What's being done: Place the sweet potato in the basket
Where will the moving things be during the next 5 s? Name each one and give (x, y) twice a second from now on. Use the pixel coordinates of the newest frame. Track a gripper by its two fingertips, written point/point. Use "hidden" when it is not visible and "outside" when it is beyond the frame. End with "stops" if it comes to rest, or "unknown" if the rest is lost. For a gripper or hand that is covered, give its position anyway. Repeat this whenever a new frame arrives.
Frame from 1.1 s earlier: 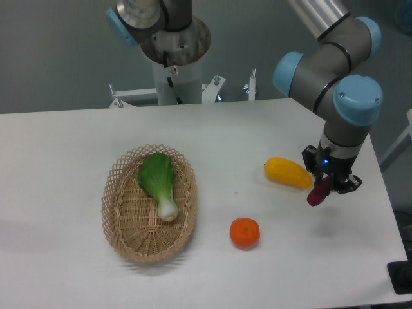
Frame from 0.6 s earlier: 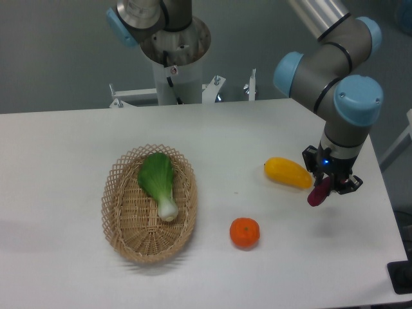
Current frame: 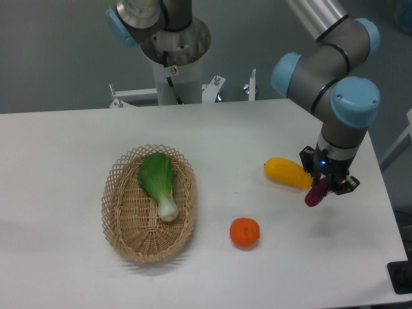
purple sweet potato: (322, 187) (285, 201) (240, 208) (198, 214) (160, 213) (138, 213) stops
gripper: (327, 191)/(321, 186) (291, 203)/(286, 198) (239, 208)/(235, 202) (198, 215)/(194, 209) (158, 215)/(154, 208) (138, 217)/(132, 205) (138, 229)/(125, 199) (161, 233)/(145, 204) (219, 230)/(193, 204) (267, 216)/(239, 191) (298, 200)/(270, 175)

